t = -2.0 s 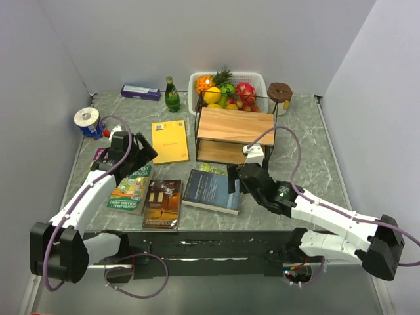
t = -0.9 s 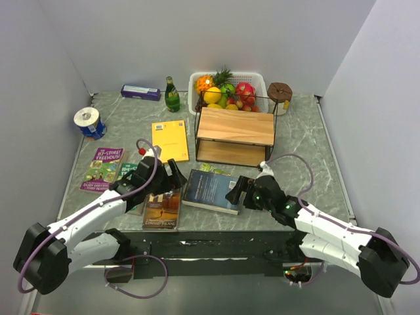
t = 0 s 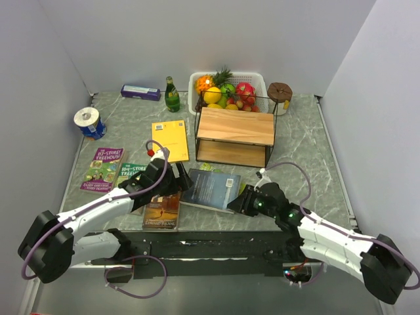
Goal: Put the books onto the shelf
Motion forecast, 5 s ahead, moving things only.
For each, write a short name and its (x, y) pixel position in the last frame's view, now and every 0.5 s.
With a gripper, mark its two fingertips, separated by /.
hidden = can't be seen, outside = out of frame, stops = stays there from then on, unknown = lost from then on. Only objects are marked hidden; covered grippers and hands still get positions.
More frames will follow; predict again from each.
dark blue book: (210, 190) (207, 198) (201, 213) (205, 219) (210, 225) (213, 215) (213, 208) (214, 209) (215, 210) (215, 210) (214, 203)
robot's left gripper: (174, 188)/(192, 183) (169, 171)/(188, 166) (176, 159)/(192, 167) (178, 164)/(185, 183) (188, 178)/(188, 198) (185, 164)/(194, 175) (190, 176)/(201, 178) (188, 187)/(201, 186) (192, 200)/(206, 200) (194, 199)/(207, 199) (183, 172)/(201, 173)
robot's right gripper: (228, 206)/(231, 207) (228, 202)/(231, 202) (222, 208)/(223, 205) (226, 212)/(226, 209) (222, 202)/(221, 200) (215, 184)/(217, 183) (216, 177)/(219, 177) (223, 166)/(234, 165) (226, 212)/(237, 212) (223, 218)/(227, 218) (226, 207)/(227, 206)

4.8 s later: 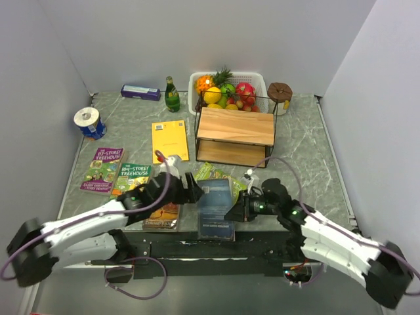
dark blue book: (216, 209) (209, 191) (209, 200) (203, 157) (203, 119) (211, 101) (213, 98) (211, 96) (207, 96) stops
robot's left gripper: (186, 191)/(203, 191) (178, 165)/(193, 172) (188, 178)/(193, 186) (188, 166)/(190, 167) (190, 102)/(193, 103) (207, 104)/(210, 105) (205, 96)/(208, 97) (205, 97)/(208, 98) (198, 94)/(201, 95) (189, 87)/(203, 88) (192, 89)/(209, 91)
robot's right gripper: (225, 216)/(226, 216) (224, 200)/(225, 198) (225, 207)/(225, 205) (229, 166)/(244, 160) (249, 126)/(273, 132) (267, 113)/(290, 123) (272, 114)/(293, 126) (264, 122)/(280, 130) (262, 130)/(276, 136) (260, 129)/(277, 137) (261, 126)/(280, 135)

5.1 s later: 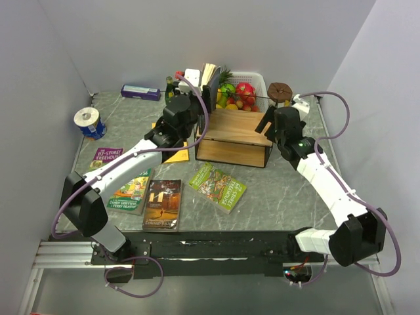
brown Edward Tulane book: (163, 205) (163, 205) (163, 205) (163, 205) (163, 205) (163, 205) (163, 205) (163, 205) (157, 207) (153, 207) (152, 207)
robot's left gripper: (193, 89)/(210, 91) (191, 87)/(208, 90) (162, 77)/(184, 78) (189, 179)/(197, 179) (202, 196)/(205, 196) (177, 183)/(181, 181) (157, 207)/(157, 207) (154, 209)/(154, 209) (154, 208)/(154, 208) (154, 204)/(154, 204) (137, 173)/(137, 173)
robot's right gripper: (261, 124)/(281, 134) (263, 121)/(282, 131) (265, 121)/(284, 131) (237, 181)/(254, 183) (233, 183)/(251, 186) (218, 184)/(235, 183) (176, 204)/(190, 202) (168, 204)/(182, 205) (163, 206)/(172, 207) stops

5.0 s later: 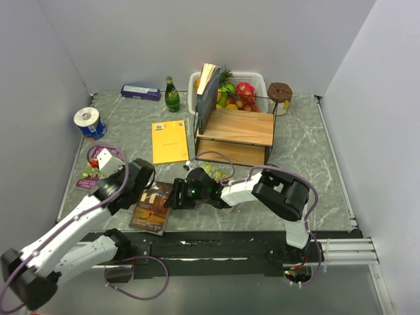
brown Edward Tulane book: (152, 207) (152, 207) (151, 207) (149, 207) (150, 208) (157, 210) (173, 209) (190, 208) (204, 208) (200, 209) (197, 182)
robot's left gripper: (134, 174)/(134, 174) (126, 184)/(126, 184) (135, 186)/(135, 186) (138, 183)/(138, 183) (140, 182)/(140, 182) (138, 187)/(139, 186) (137, 165)/(149, 155) (172, 175)/(175, 178) (174, 174)/(173, 184) (178, 180)/(176, 188) (183, 188)/(182, 189)
robot's right gripper: (164, 206)/(173, 207) (165, 206)/(175, 208) (161, 203)/(171, 205) (157, 203)/(166, 205) (156, 202)/(159, 203) (167, 210)/(168, 210) (195, 213)/(196, 212) (217, 196)/(218, 195) (215, 204)/(216, 203) (210, 205)/(210, 204) (211, 203)/(211, 201)

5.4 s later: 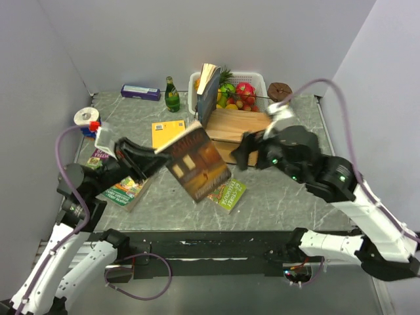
brown Edward Tulane book: (194, 162) (220, 116) (227, 89) (223, 94) (220, 98) stops
robot's left gripper: (173, 153)/(173, 154) (192, 79)/(194, 80) (221, 83)/(223, 83) (218, 83)/(220, 84) (216, 94)/(217, 95) (212, 95)/(214, 95) (209, 95)/(213, 96) (203, 92)/(214, 93) (205, 82)/(220, 85) (236, 101)/(242, 104) (230, 114)/(238, 116)
robot's right gripper: (232, 152)/(256, 145) (278, 111)/(303, 121) (282, 111)/(305, 124) (271, 115)/(293, 127) (271, 122)/(285, 130) (272, 128)/(275, 129) stops

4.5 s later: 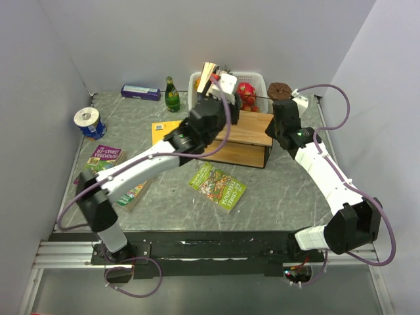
brown Edward Tulane book: (219, 100) (218, 100) (215, 100) (211, 100) stops
robot's left gripper: (235, 98)/(241, 101) (231, 114)/(238, 116) (222, 112)/(230, 113) (212, 113)/(220, 114) (211, 115)/(219, 115) (214, 111)/(223, 111) (218, 96)/(229, 96) (206, 87)/(222, 86) (169, 160)/(179, 159) (183, 196)/(191, 194) (176, 196)/(185, 192)
robot's right gripper: (271, 128)/(273, 129) (270, 129)/(272, 130) (270, 129)/(272, 130) (269, 128)/(271, 129) (267, 128)/(271, 130) (262, 129)/(273, 136) (262, 124)/(278, 133) (264, 127)/(282, 137) (233, 183)/(249, 184) (234, 182)/(251, 185) (229, 186)/(244, 188)

